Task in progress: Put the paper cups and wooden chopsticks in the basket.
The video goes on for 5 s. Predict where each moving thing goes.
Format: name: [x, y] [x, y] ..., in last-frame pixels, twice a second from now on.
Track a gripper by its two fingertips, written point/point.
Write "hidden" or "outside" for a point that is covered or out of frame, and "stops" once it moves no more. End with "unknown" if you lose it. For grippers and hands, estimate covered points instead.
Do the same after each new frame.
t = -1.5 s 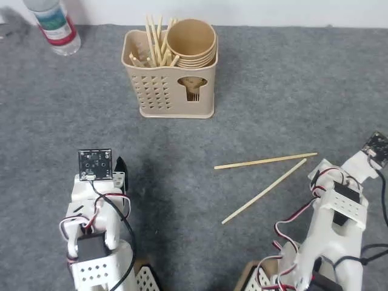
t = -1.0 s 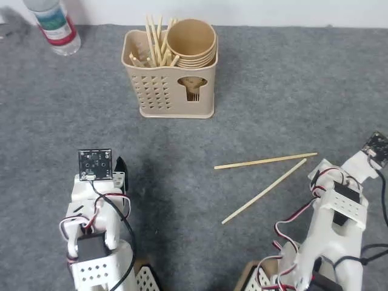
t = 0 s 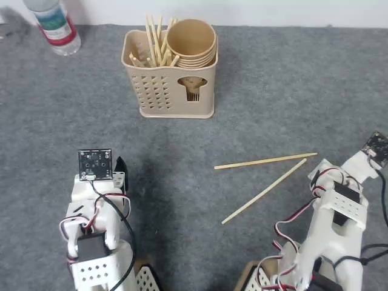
wooden chopstick: [266, 161] [266, 161] [266, 161] [266, 161] [266, 161] [265, 163] [263, 168] [262, 143] [241, 83] hidden hidden
wooden chopstick: [264, 191] [264, 191] [264, 191] [264, 191] [264, 191] [266, 195] [271, 206] [273, 210] stops
right gripper: [313, 187]/[324, 195] [312, 185]/[324, 194] [310, 184]/[323, 192] [295, 180]/[308, 181] [271, 174]/[284, 162] [256, 171]/[267, 155] [255, 170]/[260, 162] [254, 142]/[257, 138] [232, 63]/[237, 60] [152, 11]/[159, 8] [108, 18]/[118, 12]

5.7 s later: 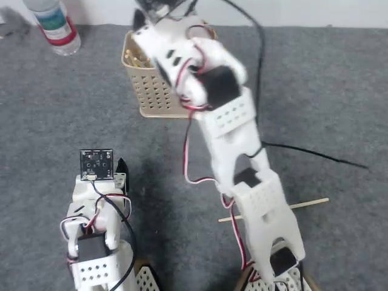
wooden chopstick: [273, 210] [273, 210] [273, 210] [273, 210] [273, 210] [261, 181] [241, 132] [220, 84] hidden hidden [152, 70]
right gripper: [137, 10]/[165, 4] [201, 59]/[226, 48] [226, 147]/[245, 130] [258, 211]/[267, 189] [260, 221]/[266, 201] [247, 188]/[252, 173] [224, 131]/[230, 120] [202, 73]/[208, 67] [144, 15]/[150, 12] [108, 10]/[116, 6] [129, 3]/[152, 1]

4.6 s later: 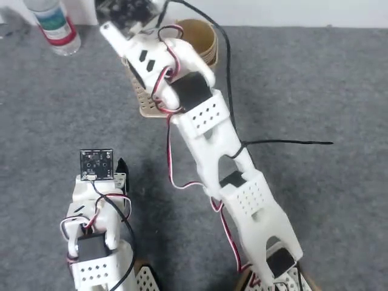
right gripper: [102, 12]/[110, 7] [136, 1]/[162, 0] [213, 7]/[247, 4] [291, 14]/[332, 8] [334, 35]/[377, 29] [329, 64]/[371, 58] [329, 68]/[371, 61] [329, 69]/[371, 62] [332, 72]/[376, 66] [325, 97]/[365, 93] [304, 100]/[339, 97]

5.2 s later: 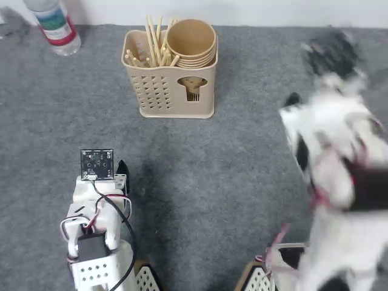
wooden chopstick: [142, 73] [142, 73] [142, 73] [142, 77] [145, 79] [158, 68] [160, 73] [160, 86] [163, 91] [174, 97] [181, 100]
wooden chopstick: [152, 70] [152, 70] [152, 70] [152, 75] [155, 77] [167, 68] [168, 72] [166, 84] [170, 88] [179, 94] [187, 97]
beige plastic basket: [172, 75] [172, 75] [172, 75] [172, 76] [173, 78] [185, 72] [183, 73] [176, 81] [178, 83] [188, 86] [198, 89]
stack of brown paper cups: [192, 52] [192, 52] [192, 52] [192, 58] [195, 59] [213, 58] [210, 61] [199, 67] [201, 69] [210, 74] [220, 79]
right gripper: [295, 93]/[327, 89] [209, 45]/[235, 35] [195, 46]/[219, 36] [205, 55]/[219, 47] [213, 57]/[221, 53] [230, 59]/[238, 57] [228, 62]/[236, 59] [217, 67]/[225, 64] [218, 70]/[226, 65] [228, 73]/[236, 69] [239, 78]/[247, 75]

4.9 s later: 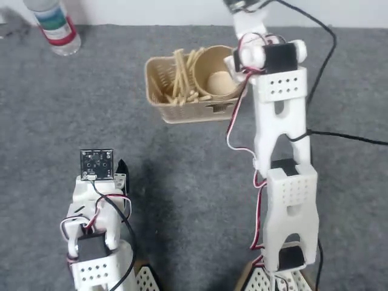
wooden chopstick: [180, 98] [184, 105] [210, 108] [194, 117] [181, 124] [182, 123] [183, 122] [184, 120] [182, 117] [181, 115] [181, 114]
wooden chopstick: [186, 96] [191, 102] [212, 104] [199, 113] [188, 120] [189, 119] [190, 118] [190, 117] [188, 114] [186, 111] [186, 111]
beige plastic basket: [196, 88] [204, 92] [213, 97] [205, 104] [198, 109] [198, 110] [199, 111] [199, 112] [198, 110] stops
stack of brown paper cups: [218, 77] [229, 89] [249, 81] [234, 90] [223, 96] [223, 96] [223, 96] [222, 95] [221, 89] [219, 84] [219, 82]
left gripper: [112, 159]/[121, 159] [112, 159]/[121, 159] [112, 159]/[121, 159] [112, 159]/[121, 159] [112, 159]/[121, 159] [112, 159]/[121, 159] [112, 159]/[121, 159] [115, 158]/[125, 158] [131, 149]/[146, 152] [147, 141]/[166, 146] [149, 142]/[166, 146]
right gripper: [236, 76]/[244, 73] [248, 85]/[256, 83] [262, 83]/[270, 82] [249, 89]/[257, 87] [239, 94]/[247, 91] [237, 96]/[248, 92] [235, 98]/[249, 93] [240, 101]/[256, 95] [274, 107]/[292, 105] [308, 113]/[328, 114] [308, 125]/[327, 127]

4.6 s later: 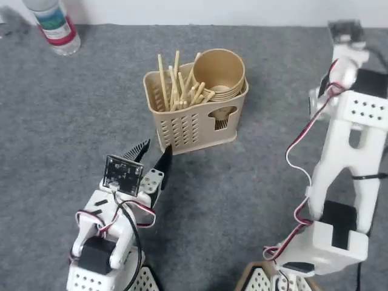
wooden chopstick: [181, 114] [181, 114] [181, 114] [181, 114] [181, 113] [181, 113] [181, 111] [181, 112] [180, 107] [179, 103] [179, 103]
wooden chopstick: [186, 111] [186, 111] [186, 111] [186, 111] [186, 110] [186, 110] [186, 108] [186, 109] [185, 105] [184, 101] [184, 101]
beige plastic basket: [196, 108] [196, 108] [196, 108] [196, 108] [196, 108] [196, 107] [198, 105] [198, 105] [196, 103] [195, 100] [195, 100]
left gripper: [150, 139]/[170, 145] [149, 142]/[165, 146] [148, 145]/[160, 148] [148, 146]/[156, 148] [152, 139]/[159, 140] [155, 132]/[162, 132] [156, 131]/[163, 133] [138, 122]/[145, 122] [162, 121]/[169, 122] [151, 121]/[158, 122] [125, 130]/[133, 132]
right gripper: [315, 114]/[335, 116] [306, 127]/[325, 130] [297, 141]/[316, 143] [290, 152]/[308, 154] stops

